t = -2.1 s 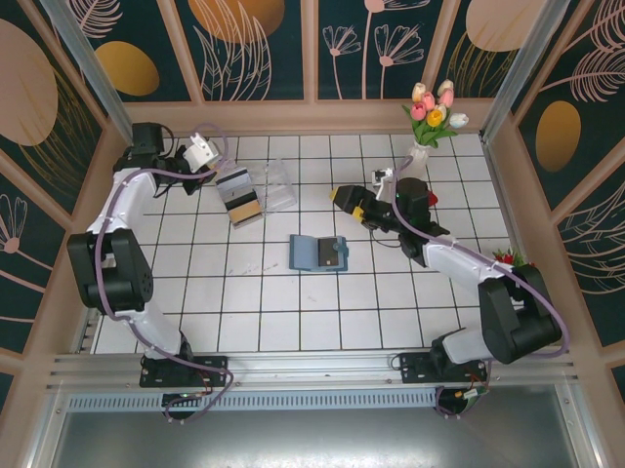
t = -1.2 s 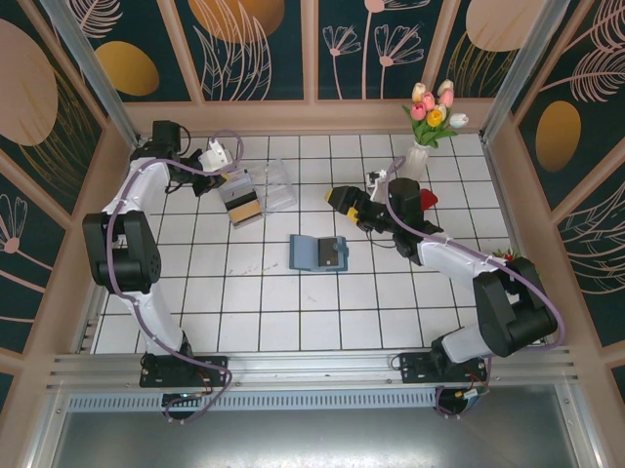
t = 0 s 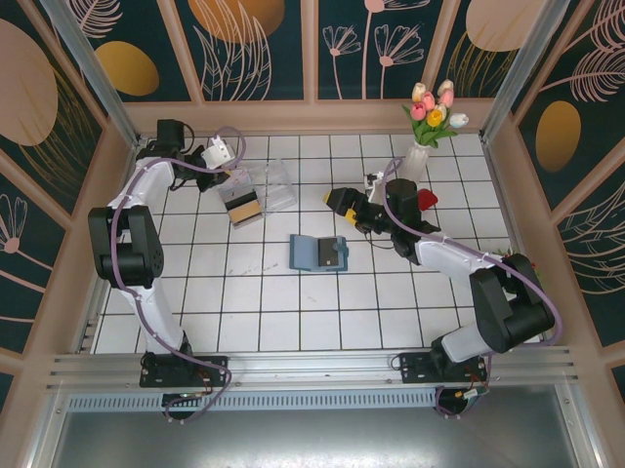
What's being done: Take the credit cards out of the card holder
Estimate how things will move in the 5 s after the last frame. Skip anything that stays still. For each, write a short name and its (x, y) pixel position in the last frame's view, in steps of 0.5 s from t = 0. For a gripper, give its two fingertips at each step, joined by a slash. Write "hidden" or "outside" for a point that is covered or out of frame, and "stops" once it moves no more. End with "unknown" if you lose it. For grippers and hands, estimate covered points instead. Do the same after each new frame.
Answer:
robot's left gripper: (230, 170)/(231, 173) (231, 171)/(231, 171) (232, 169)/(232, 169) (234, 169)/(234, 169) (231, 163)/(234, 170) (215, 135)/(227, 147) (184, 146)/(205, 145) (159, 176)/(187, 160) (197, 204)/(217, 188) (273, 229)/(282, 223) (306, 247)/(311, 244)
robot's right gripper: (320, 209)/(334, 215) (320, 210)/(334, 215) (320, 210)/(334, 215) (319, 209)/(333, 216) (318, 210)/(332, 216) (306, 208)/(327, 213) (300, 233)/(327, 235) (306, 251)/(330, 253) (312, 264)/(332, 265) (314, 264)/(327, 265) (317, 263)/(327, 265)

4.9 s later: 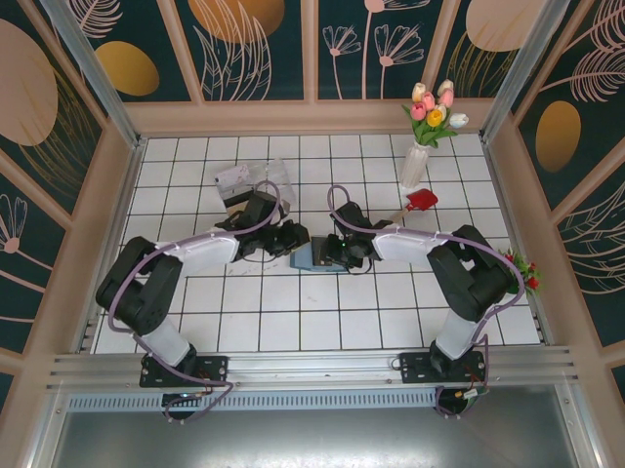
black credit card: (321, 252) (321, 252) (320, 252) (316, 251) (311, 251) (300, 227) (300, 202) (308, 196) (314, 201) stops
robot's left gripper: (305, 243)/(310, 240) (307, 250)/(312, 247) (310, 254)/(314, 251) (312, 251)/(312, 250) (307, 250)/(307, 250) (297, 230)/(297, 230) (295, 193)/(295, 194) (303, 194)/(303, 195) (308, 201)/(308, 202) (292, 193)/(298, 206) (302, 201)/(306, 213)
robot's right gripper: (317, 263)/(326, 265) (318, 264)/(326, 265) (318, 264)/(325, 266) (318, 264)/(325, 266) (325, 261)/(331, 263) (320, 225)/(335, 227) (323, 205)/(341, 193) (318, 198)/(323, 180) (318, 209)/(317, 198) (321, 209)/(320, 208) (323, 209)/(323, 208)

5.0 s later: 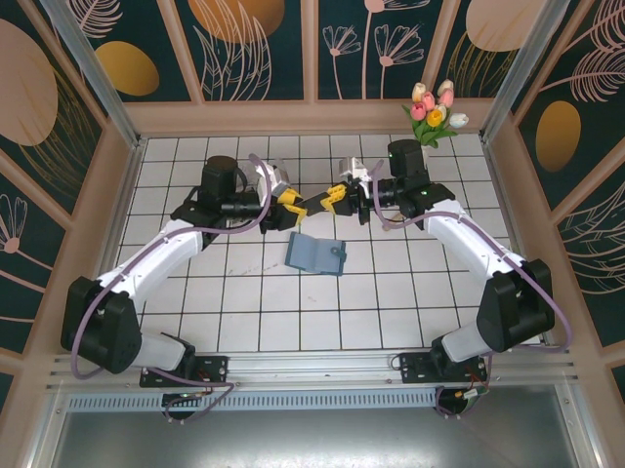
black credit card: (313, 205) (314, 201) (279, 168) (251, 186) (244, 194) (241, 196) (242, 198) (242, 199) (240, 198) stops
robot's left gripper: (302, 202)/(306, 213) (305, 206)/(305, 206) (268, 176)/(269, 176) (239, 191)/(240, 192) (237, 194)/(237, 194) (232, 197)/(232, 197) (235, 200)/(235, 200) (236, 201)/(236, 201) (231, 198)/(233, 202) (229, 186)/(232, 193) (227, 151)/(238, 160)
robot's right gripper: (323, 209)/(323, 208) (323, 207)/(323, 203) (327, 205)/(332, 192) (337, 214)/(351, 208) (323, 225)/(342, 220) (317, 231)/(337, 227) (311, 236)/(330, 232) (310, 236)/(329, 232) (310, 237)/(329, 233) (309, 237)/(329, 233) (304, 229)/(323, 228)

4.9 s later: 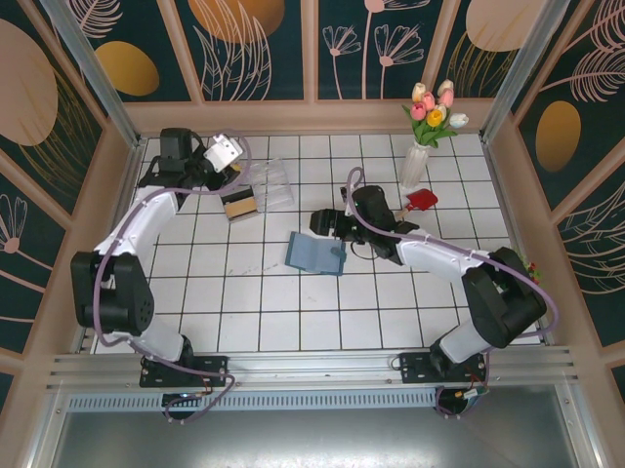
robot's left gripper: (231, 157)/(238, 167) (189, 152)/(219, 149) (179, 177)/(210, 161) (181, 191)/(209, 173) (193, 203)/(220, 187) (203, 221)/(229, 205) (185, 216)/(212, 198) (151, 214)/(183, 195) (150, 229)/(184, 215) (163, 218)/(198, 210) (162, 219)/(197, 210)
robot's right gripper: (306, 230)/(325, 228) (288, 248)/(314, 245) (286, 264)/(314, 261) (283, 263)/(314, 260) (298, 262)/(312, 261) (293, 264)/(305, 261) (291, 226)/(318, 219) (383, 185)/(418, 188) (418, 207)/(454, 211) (419, 213)/(454, 213) (412, 215)/(445, 213)

